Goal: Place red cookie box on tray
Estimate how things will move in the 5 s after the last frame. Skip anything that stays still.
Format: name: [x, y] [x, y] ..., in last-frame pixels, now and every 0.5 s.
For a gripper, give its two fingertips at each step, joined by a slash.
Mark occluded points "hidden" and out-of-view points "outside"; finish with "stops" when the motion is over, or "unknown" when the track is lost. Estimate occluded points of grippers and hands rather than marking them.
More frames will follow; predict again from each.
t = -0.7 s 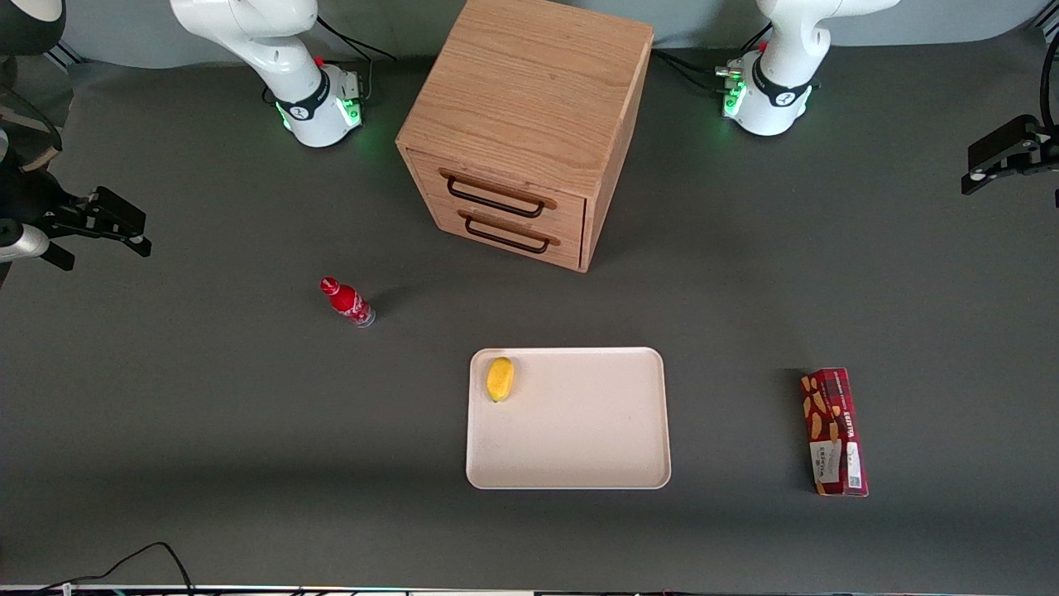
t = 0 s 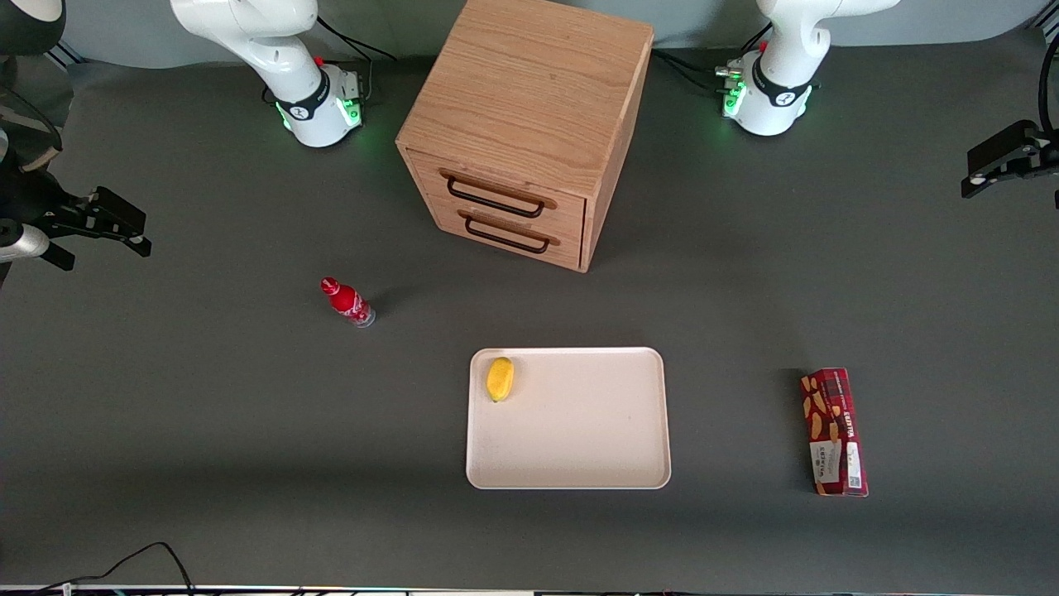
red cookie box: [834, 432] [834, 432] [834, 432] [834, 432] [834, 432] [870, 416] [849, 327] [742, 331] [631, 393] [616, 409] [616, 409]
gripper: [965, 192]/[1052, 202] [923, 312]/[998, 323] [863, 411]/[923, 421] [815, 435]/[866, 443] [825, 438]/[845, 440] [857, 438]/[864, 439] [878, 317]/[887, 317] [712, 329]/[720, 328] [622, 403]/[629, 402] [614, 415]/[620, 415] [607, 422]/[629, 422]

